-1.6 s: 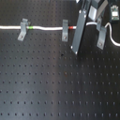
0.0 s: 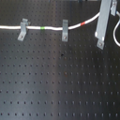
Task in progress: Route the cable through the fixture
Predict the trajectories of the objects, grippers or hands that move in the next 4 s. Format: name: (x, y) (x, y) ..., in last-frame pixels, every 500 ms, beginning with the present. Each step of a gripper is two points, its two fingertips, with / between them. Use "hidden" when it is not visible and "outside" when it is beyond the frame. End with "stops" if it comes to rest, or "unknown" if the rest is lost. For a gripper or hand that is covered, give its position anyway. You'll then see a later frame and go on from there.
white cable: (71, 28) (70, 28) (69, 27) (69, 27) (68, 27) (68, 27) (68, 28) (67, 28) (66, 28)
robot gripper: (114, 15)/(114, 14) (107, 18)/(108, 16) (101, 21)/(101, 19) (97, 22)/(98, 21) (96, 23)/(97, 21) (95, 24)/(97, 22) (95, 25)/(96, 23) (95, 27)/(96, 25) (95, 30)/(96, 28)

